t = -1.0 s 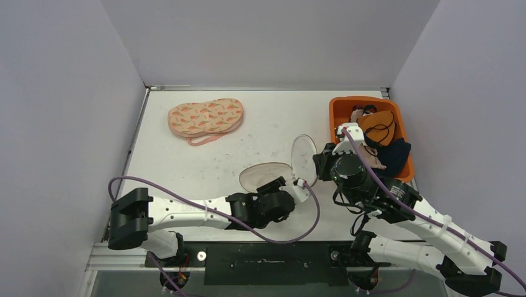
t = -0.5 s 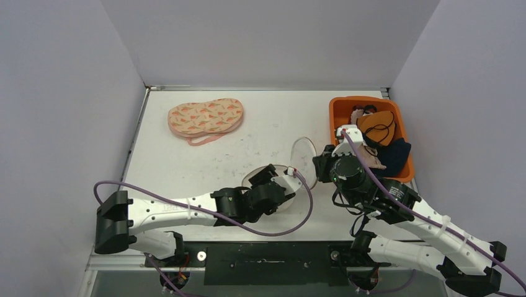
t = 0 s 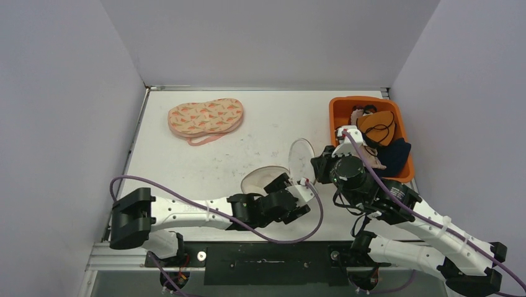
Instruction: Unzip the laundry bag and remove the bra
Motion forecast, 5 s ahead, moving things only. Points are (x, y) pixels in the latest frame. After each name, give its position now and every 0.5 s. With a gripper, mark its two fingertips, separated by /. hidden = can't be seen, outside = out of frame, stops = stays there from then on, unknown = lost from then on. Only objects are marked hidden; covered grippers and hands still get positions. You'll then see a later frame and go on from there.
white mesh laundry bag: (279, 178) (278, 177) (278, 178) (279, 179) (279, 175) (279, 154) (279, 179) (271, 183) (253, 187) (239, 186) (242, 188)
robot's left gripper: (283, 185)/(296, 204) (281, 185)/(286, 190) (260, 164)/(274, 173) (227, 172)/(248, 171) (240, 185)/(243, 184) (248, 147)/(249, 147) (246, 182)/(247, 182) (250, 176)/(251, 176) (230, 179)/(244, 178) (225, 187)/(229, 187) (233, 194)/(234, 194)
robot's right gripper: (312, 160)/(315, 160) (313, 160)/(316, 160) (314, 161)/(317, 160) (314, 163)/(317, 163) (314, 163)/(317, 163) (321, 138)/(324, 138) (312, 161)/(315, 160) (280, 165)/(283, 164) (258, 175)/(261, 174) (241, 175)/(243, 174) (240, 178)/(242, 177)

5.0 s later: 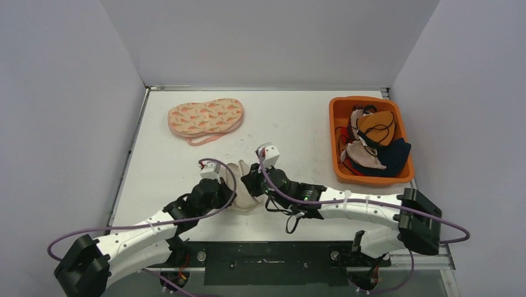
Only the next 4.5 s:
white mesh laundry bag: (242, 188) (273, 188) (279, 184) (269, 185) (265, 187) (268, 187) (275, 185) stops
robot's left gripper: (235, 193)/(236, 193) (272, 191)/(273, 191) (264, 189)/(273, 190) (243, 189)/(248, 188) (250, 195)/(252, 195) (248, 198)/(250, 198) (242, 195)/(245, 194) (247, 178)/(254, 177) (261, 184)/(267, 184) (254, 188)/(260, 187)
robot's right gripper: (243, 177)/(245, 176) (280, 168)/(282, 168) (281, 171)/(283, 171) (273, 175)/(275, 174) (257, 176)/(260, 175) (254, 180)/(257, 179) (244, 188)/(259, 182) (259, 171)/(281, 165) (295, 179)/(316, 177) (301, 181)/(322, 179)

